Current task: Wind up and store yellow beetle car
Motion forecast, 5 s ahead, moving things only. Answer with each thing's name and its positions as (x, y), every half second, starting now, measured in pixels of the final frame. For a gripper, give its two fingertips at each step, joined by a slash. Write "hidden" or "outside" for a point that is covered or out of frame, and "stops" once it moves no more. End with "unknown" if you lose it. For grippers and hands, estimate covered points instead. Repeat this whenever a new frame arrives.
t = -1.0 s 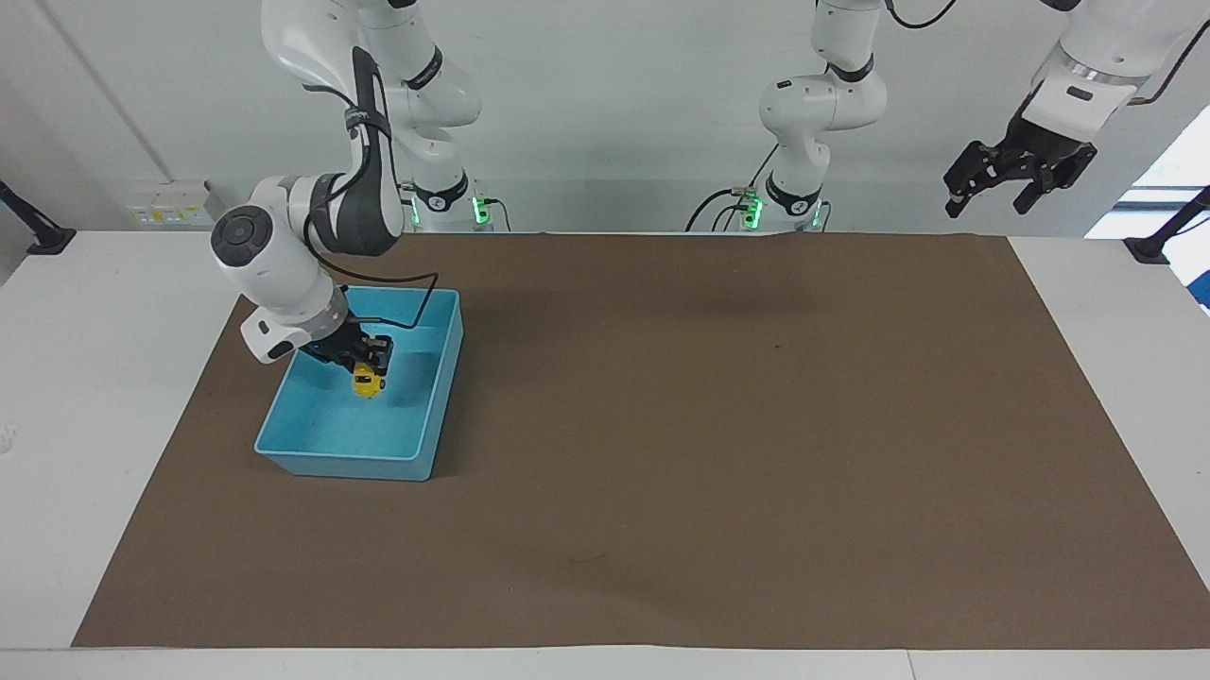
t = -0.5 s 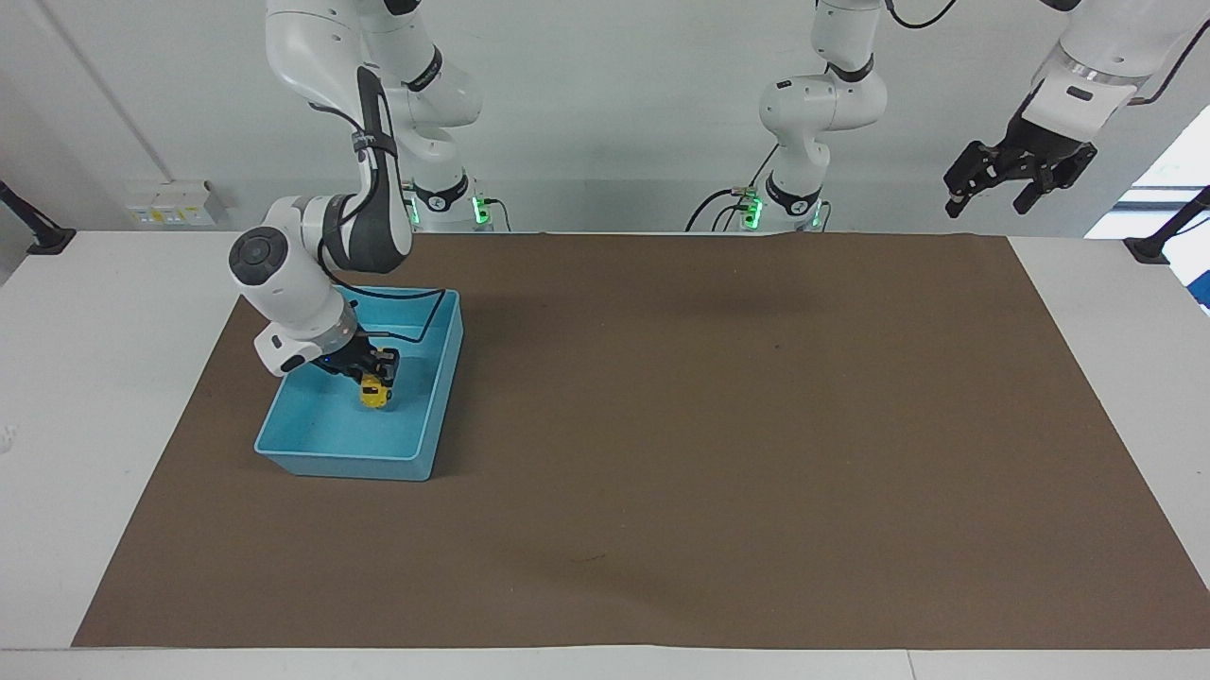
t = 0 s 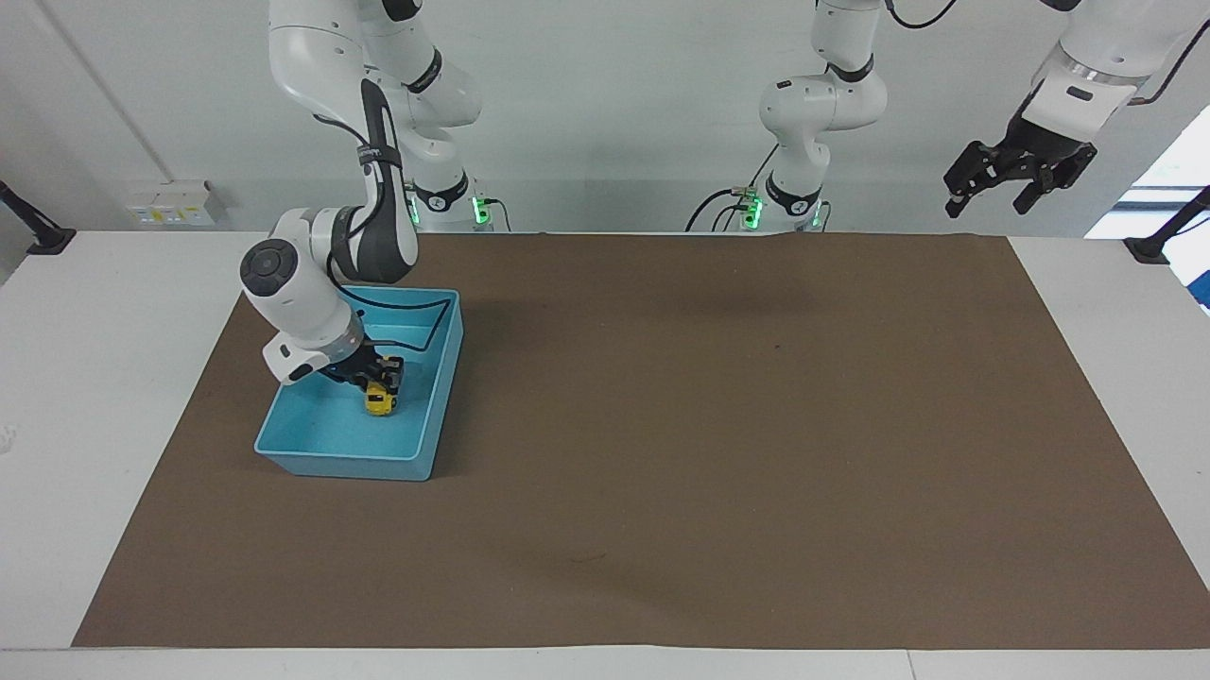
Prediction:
left gripper: (367, 389)/(395, 391) (362, 391)/(399, 393) (354, 389)/(400, 391) (345, 386)/(395, 390) (333, 383)/(387, 387) (317, 373)/(376, 377) (303, 351)/(366, 355) (288, 325)/(354, 328) (274, 298)/(344, 302) (259, 270)/(329, 274) (259, 267)/(330, 271)

